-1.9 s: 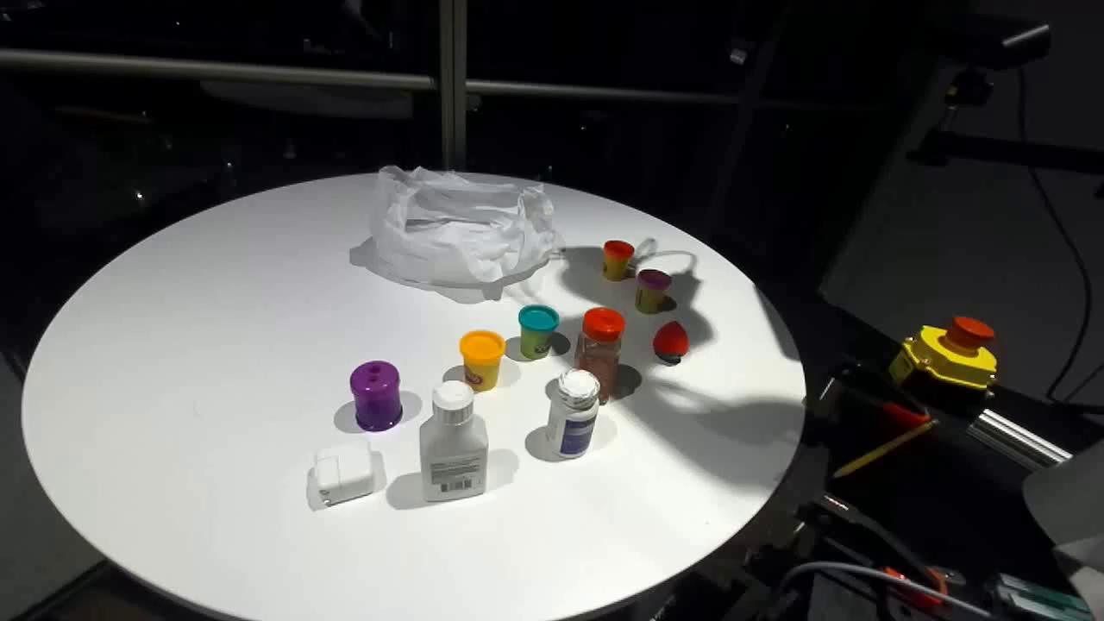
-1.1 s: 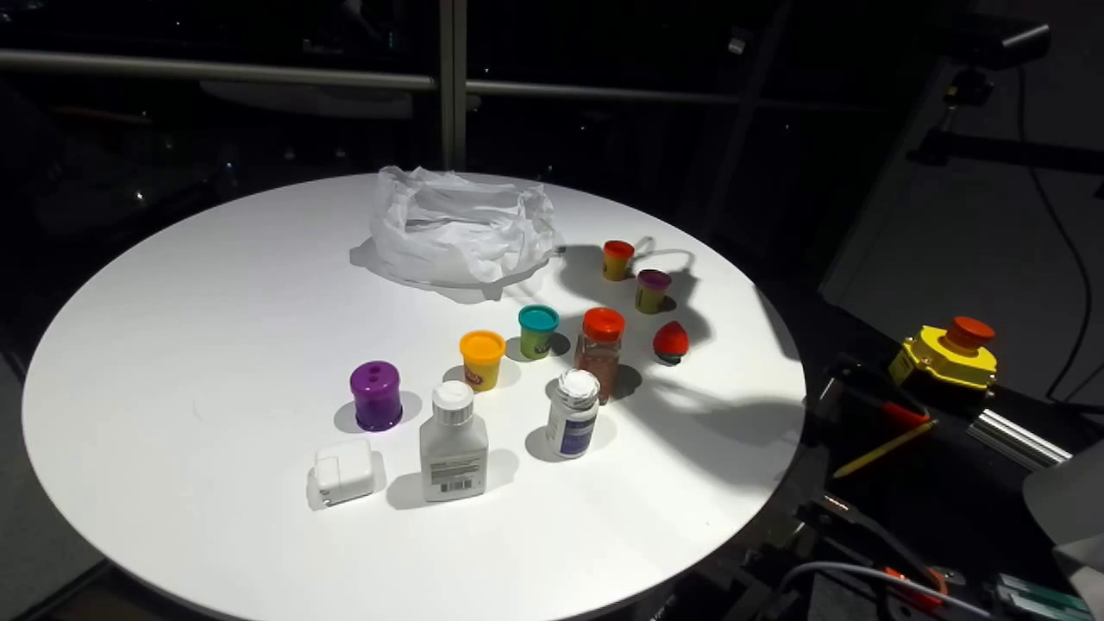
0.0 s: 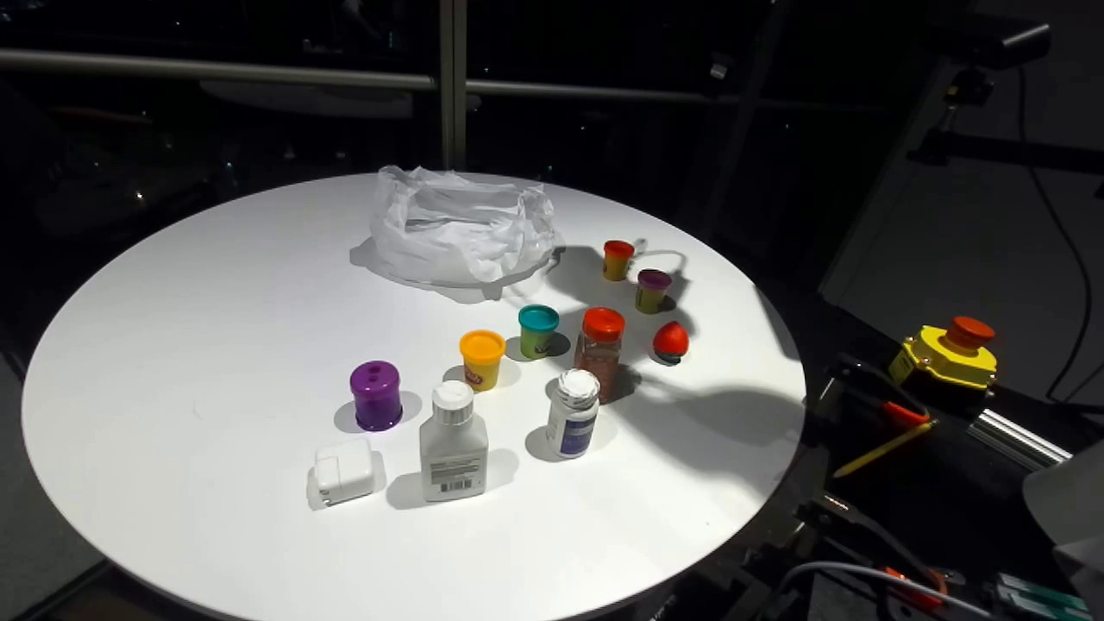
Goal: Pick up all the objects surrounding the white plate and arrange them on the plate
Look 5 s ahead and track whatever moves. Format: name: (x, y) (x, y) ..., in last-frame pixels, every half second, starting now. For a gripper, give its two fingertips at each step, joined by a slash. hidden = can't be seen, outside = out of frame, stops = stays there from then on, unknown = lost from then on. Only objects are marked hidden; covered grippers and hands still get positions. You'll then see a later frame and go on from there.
yellow tub with red lid: (618, 260) (618, 260) (618, 260) (618, 260) (617, 239) (588, 175) (509, 126) (489, 209) (485, 229) (485, 229) (501, 235)
gripper: (723, 86)/(710, 100) (671, 168)/(642, 184) (644, 226)/(611, 245) (630, 242)/(602, 258) (628, 247)/(608, 256) (608, 144)/(585, 154) (518, 109)/(495, 121) (496, 197)/(477, 213) (488, 205)/(459, 227) (490, 206)/(451, 231) (511, 257)/(470, 280)

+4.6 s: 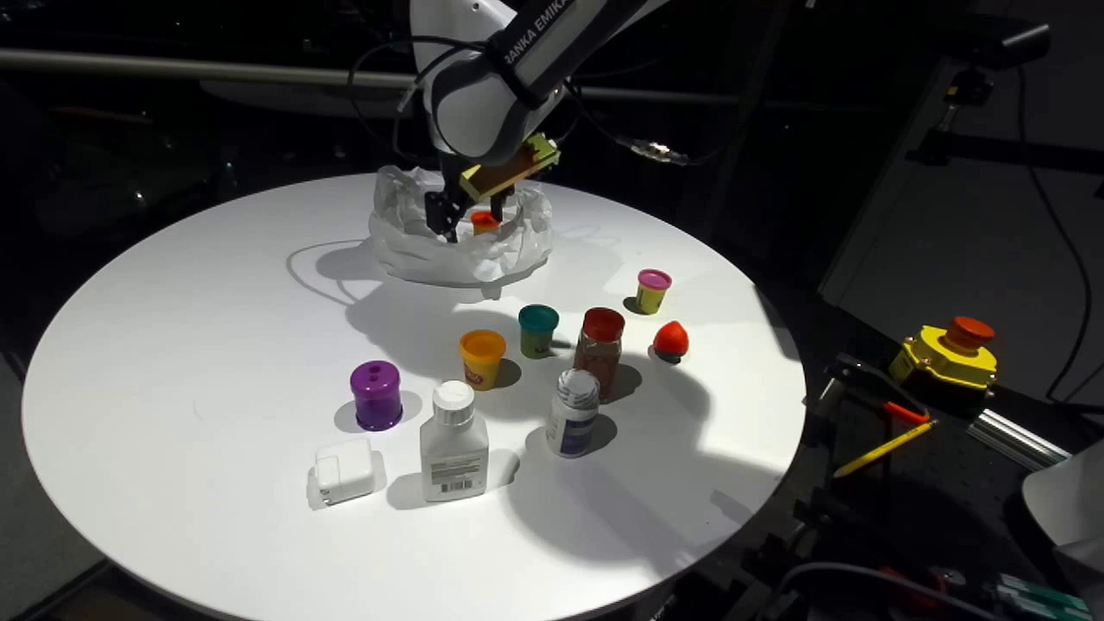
yellow tub with red lid: (485, 229) (505, 237) (526, 244) (541, 248) stops
white plastic-covered plate: (461, 229) (486, 238) (511, 246) (529, 251) stops
yellow tub with pink lid: (652, 291) (652, 291) (652, 291) (652, 291) (652, 291) (652, 291) (652, 291) (652, 291) (652, 291) (654, 289) (642, 216)
gripper: (495, 219)/(455, 243) (515, 261)/(474, 283) (554, 266)/(515, 289) (595, 262)/(555, 285) (600, 166)/(555, 187) (630, 163)/(579, 179) (669, 229)/(623, 248) (667, 264)/(634, 287) (670, 274)/(645, 301) (657, 278)/(643, 296) (675, 234)/(659, 248)

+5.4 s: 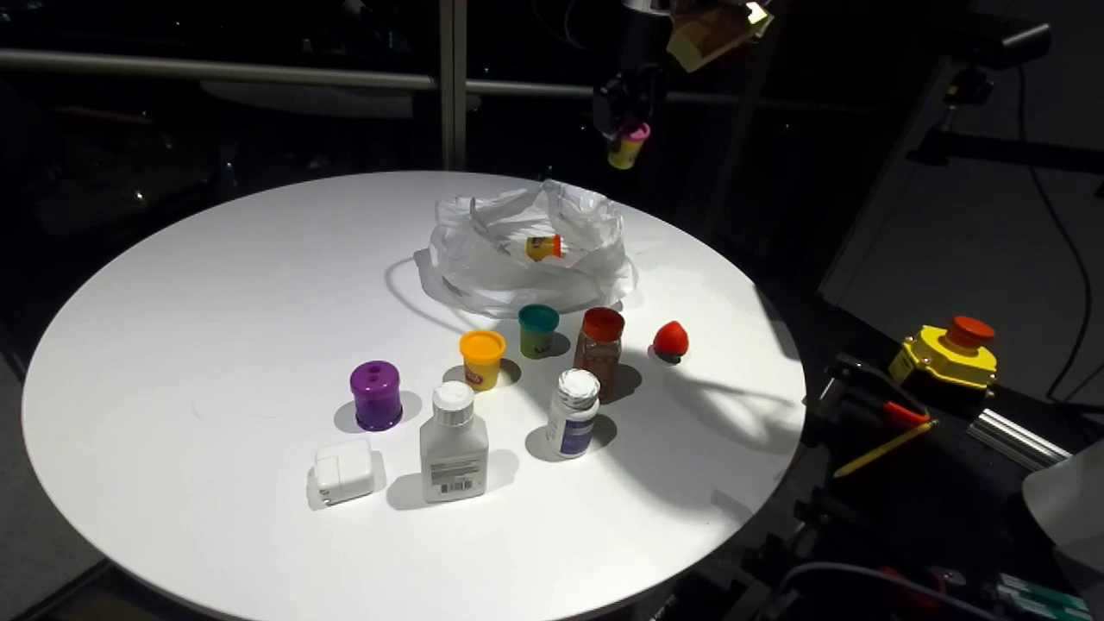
yellow tub with pink lid: (630, 145) (607, 192) (585, 238) (576, 257) stops
red toy strawberry: (671, 342) (671, 342) (671, 342) (671, 342) (671, 342) (671, 342) (671, 342) (671, 335) (660, 286) (592, 146) (517, 162)
gripper: (632, 138)/(613, 151) (586, 207)/(567, 217) (585, 237)/(565, 249) (616, 186)/(572, 204) (663, 241)/(606, 252) (687, 300)/(628, 311) (698, 339)/(635, 346) (685, 354)/(647, 357) (684, 300)/(652, 305) (610, 137)/(580, 144) (523, 177)/(496, 181)

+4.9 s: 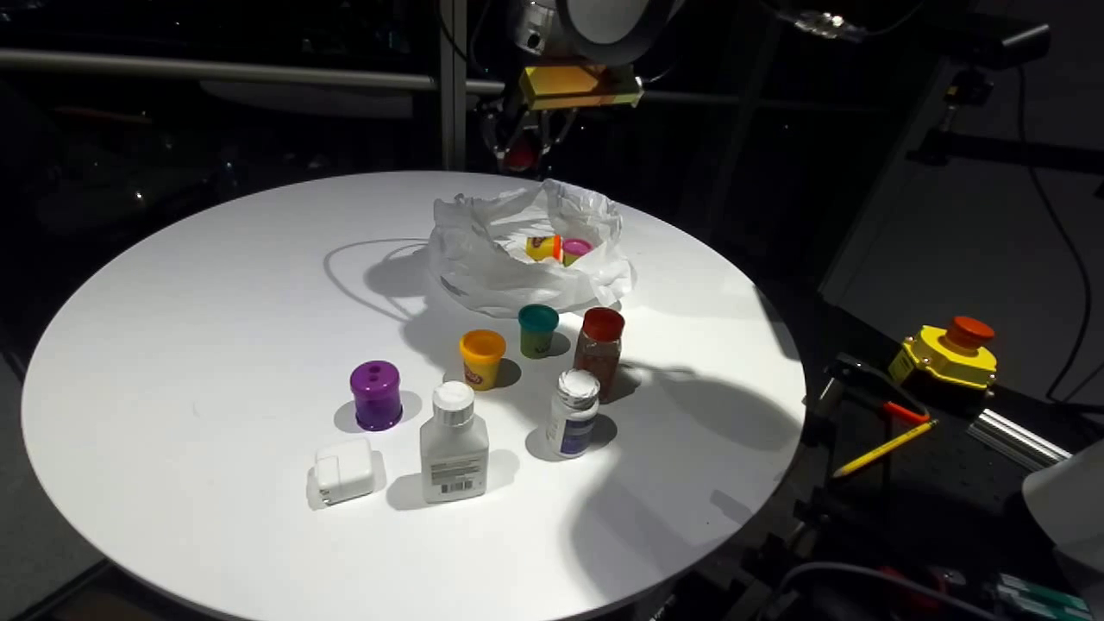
red toy strawberry: (519, 155) (503, 204) (514, 252) (514, 252) (514, 252) hidden hidden hidden (514, 252) stops
tub with teal lid: (538, 331) (538, 331) (538, 331) (538, 331) (538, 331) (538, 331) (538, 331) (540, 330) (549, 314) (543, 276) (535, 233)
gripper: (531, 165)/(504, 169) (517, 210)/(493, 218) (524, 168)/(480, 185) (504, 132)/(439, 148) (557, 212)/(490, 233) (583, 276)/(521, 297) (572, 310)/(509, 331) (567, 332)/(526, 347) (570, 322)/(543, 334) (563, 246)/(536, 258) (559, 146)/(533, 152)

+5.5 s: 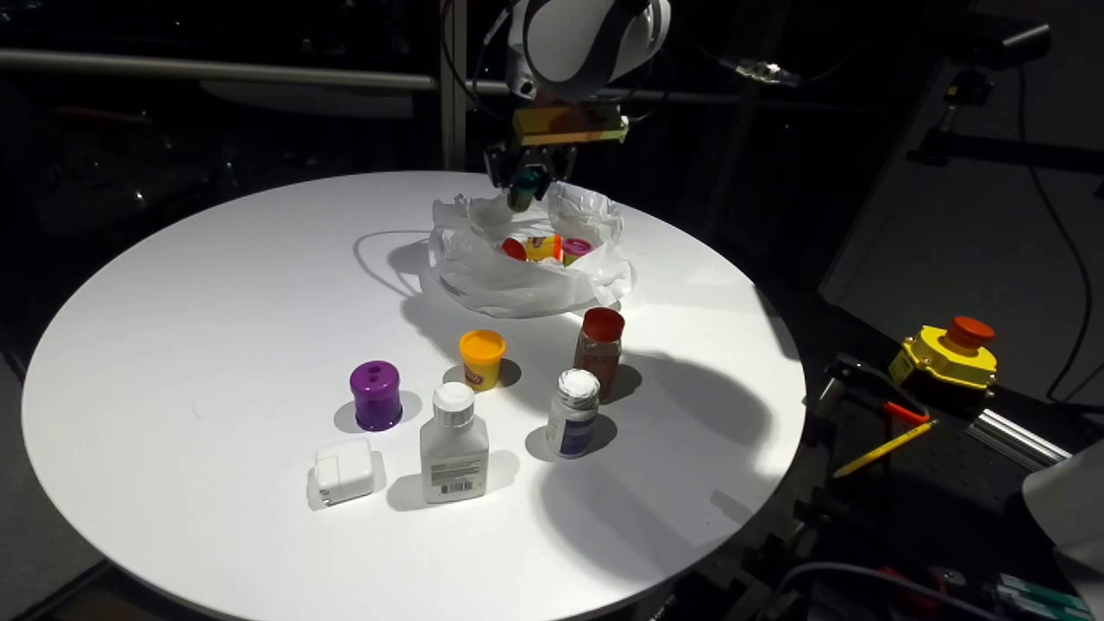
tub with teal lid: (526, 188) (518, 213) (511, 238) (511, 238) (511, 238) hidden hidden hidden hidden (511, 238) (511, 238)
yellow tub with orange lid: (481, 359) (481, 359) (481, 359) (481, 359) (481, 359) (481, 359) (481, 359) (484, 359) (488, 314) (532, 203) (556, 218)
gripper: (537, 200)/(513, 203) (528, 232)/(504, 237) (522, 170)/(471, 185) (473, 136)/(402, 152) (487, 214)/(411, 233) (516, 296)/(447, 319) (527, 342)/(462, 372) (509, 344)/(463, 366) (504, 318)/(469, 334) (547, 172)/(517, 184) (573, 210)/(548, 223)

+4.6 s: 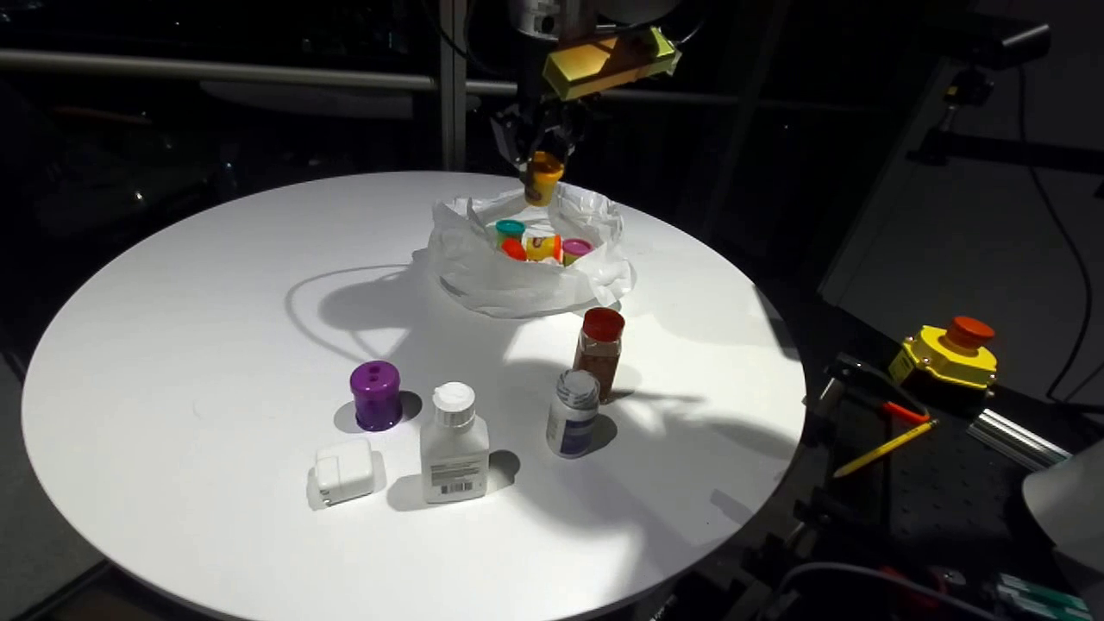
yellow tub with orange lid: (542, 179) (558, 226) (541, 250) (536, 258) stops
purple plastic container: (376, 395) (376, 395) (376, 395) (376, 395) (376, 395) (376, 395) (377, 395) (383, 356) (415, 245) (485, 219) (531, 215)
gripper: (557, 170)/(528, 182) (569, 220)/(545, 234) (553, 233)/(521, 252) (505, 177)/(456, 208) (430, 242)/(371, 286) (397, 324)/(340, 378) (402, 364)/(355, 419) (392, 353)/(366, 382) (433, 225)/(406, 245) (516, 202)/(488, 214) (547, 208)/(519, 216)

